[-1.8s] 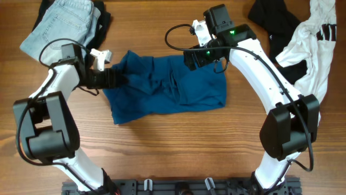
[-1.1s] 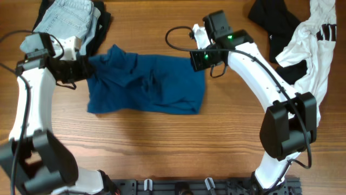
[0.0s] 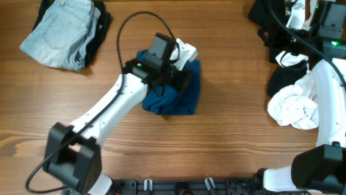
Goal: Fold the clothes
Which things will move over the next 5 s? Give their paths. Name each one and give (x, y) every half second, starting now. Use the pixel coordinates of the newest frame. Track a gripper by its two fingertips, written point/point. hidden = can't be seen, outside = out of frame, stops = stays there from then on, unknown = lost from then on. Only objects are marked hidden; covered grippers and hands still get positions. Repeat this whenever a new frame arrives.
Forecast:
blue shirt: (171, 84) (175, 84) (179, 84) (179, 84) (179, 83) (178, 83) (178, 83) (180, 83) (183, 83) stops
robot's left gripper: (191, 76)/(191, 76) (206, 72)/(206, 72) (199, 65)/(218, 79) (120, 35)/(146, 33) (100, 51)/(124, 42) (102, 54)/(125, 45) (102, 53)/(125, 45) (104, 56)/(126, 47) (104, 56)/(126, 47) (105, 60)/(127, 51) (153, 72)/(176, 76)
robot's right gripper: (258, 33)/(258, 33) (258, 34)/(258, 34) (256, 34)/(259, 35) (227, 43)/(239, 41) (179, 81)/(190, 70) (182, 79)/(183, 79) (183, 80)/(196, 72) (172, 80)/(179, 74) (206, 78)/(206, 78) (205, 77)/(223, 75) (219, 57)/(240, 59)

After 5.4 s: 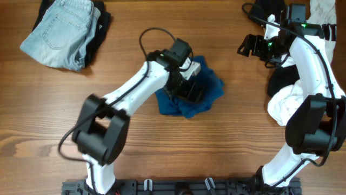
blue shirt: (185, 84) (171, 80) (142, 69) (140, 68) (139, 68) (138, 67) (134, 66) (117, 55) (80, 23) (43, 3) hidden
robot's left gripper: (180, 92)/(201, 100) (153, 88)/(174, 98) (123, 76)/(144, 88) (155, 56)/(179, 68) (153, 68)/(175, 78) (149, 72)/(169, 81) (154, 74)/(155, 74) (139, 46)/(140, 47) (104, 13)/(106, 14) outside outside

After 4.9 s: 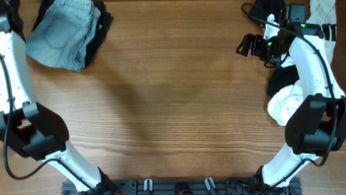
blue shirt: hidden (35, 14) (58, 27) (58, 30) (61, 28) (63, 28) (61, 29) stops
robot's left gripper: outside outside (69, 14)/(94, 24) outside (59, 29)/(81, 23) (63, 30)/(86, 24) outside stops
robot's right gripper: (237, 51)/(259, 57) (237, 51)/(259, 58) (237, 52)/(259, 58) (237, 51)/(259, 57) (237, 50)/(259, 57) (238, 47)/(260, 53) (269, 3)/(303, 1) (276, 3)/outside (278, 3)/outside (245, 28)/(283, 17) (232, 98)/(259, 91)

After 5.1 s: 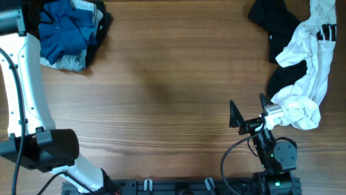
robot's left gripper: outside outside outside outside outside (52, 21)/(90, 25) (83, 88)/(115, 94) (85, 96)/(117, 102) (86, 98)/(118, 105) (90, 101)/(120, 107) (90, 101)/(120, 107)

